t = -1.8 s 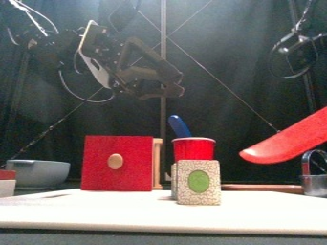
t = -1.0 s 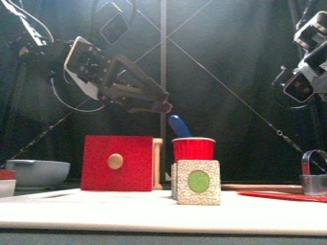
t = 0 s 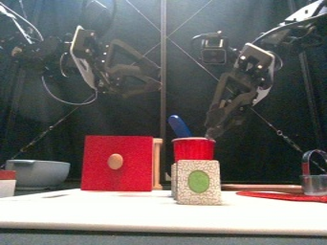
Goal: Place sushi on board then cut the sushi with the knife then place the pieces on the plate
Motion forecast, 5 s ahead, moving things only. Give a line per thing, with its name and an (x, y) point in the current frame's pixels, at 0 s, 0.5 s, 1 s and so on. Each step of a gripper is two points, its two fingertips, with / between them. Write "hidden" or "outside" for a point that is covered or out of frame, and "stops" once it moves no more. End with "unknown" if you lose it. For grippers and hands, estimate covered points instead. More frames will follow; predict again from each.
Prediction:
sushi piece with green dot: hidden hidden hidden hidden (241, 150) (246, 160) (241, 171) (235, 180) stops
robot's left gripper: (147, 83)/(143, 69) (120, 93)/(113, 81) (114, 101)/(108, 89) (113, 103)/(107, 91) (113, 105)/(107, 94) (113, 105)/(108, 93) (113, 105)/(108, 93) (112, 104)/(105, 92) (114, 104)/(109, 92) (116, 104)/(111, 92) (114, 107)/(109, 95)
robot's right gripper: (211, 118)/(212, 131) (191, 142)/(195, 151) (190, 152)/(195, 160) (192, 158)/(196, 164) (226, 135)/(230, 140) (243, 145)/(252, 149) (235, 166)/(249, 169) (227, 167)/(248, 170) (244, 136)/(253, 145) (195, 141)/(198, 148) (189, 147)/(193, 155)

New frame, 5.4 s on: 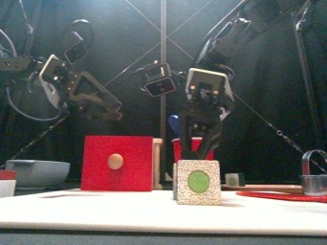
sushi piece with green dot: (198, 182) (198, 182) (198, 182) (198, 182) (198, 182) (198, 182) (198, 182) (199, 181) (200, 180) (202, 181) (205, 183)
sushi piece with red dot: hidden hidden (258, 153) (257, 166) (258, 180) stops
sushi piece with red dot: (192, 182) (192, 182) (192, 182) (192, 182) (192, 182) (192, 182) (192, 182) (192, 182) (192, 182) (192, 182) (201, 172)
robot's left gripper: (112, 110)/(108, 98) (109, 111)/(105, 99) (109, 112)/(104, 101) (106, 117)/(101, 106) (106, 118)/(101, 107) (111, 113)/(107, 101) (114, 110)/(111, 98) (112, 113)/(109, 101) (111, 115)/(108, 103) stops
robot's right gripper: (190, 157)/(194, 163) (205, 142)/(208, 148) (254, 142)/(262, 147) (250, 167)/(262, 170) (247, 167)/(265, 170) (253, 144)/(267, 149) (209, 121)/(213, 132) (192, 130)/(195, 144) (191, 140)/(194, 151) (192, 143)/(194, 152) (189, 144)/(192, 152)

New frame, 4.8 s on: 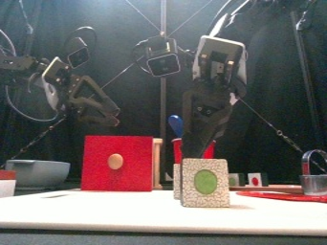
sushi piece with green dot: (205, 183) (205, 183) (205, 183) (205, 183) (205, 183) (205, 183) (205, 183) (205, 183) (202, 182) (241, 147) (299, 157)
sushi piece with red dot: (192, 182) (215, 159) (259, 143) (279, 164) (278, 180) stops
robot's left gripper: (110, 116)/(108, 104) (109, 117)/(107, 105) (109, 117)/(107, 106) (109, 117)/(107, 106) (106, 121)/(103, 110) (106, 121)/(103, 110) (115, 117)/(115, 105) (115, 118)/(114, 107) (114, 119)/(113, 108) (113, 119)/(112, 109) (110, 121)/(109, 110)
robot's right gripper: (192, 144)/(194, 152) (210, 129)/(212, 136) (266, 130)/(274, 135) (272, 152)/(285, 157) (267, 165)/(287, 170) (256, 123)/(264, 135) (215, 106)/(211, 125) (207, 122)/(200, 141) (207, 150)/(202, 159) (243, 123)/(243, 131) (297, 149)/(305, 150)

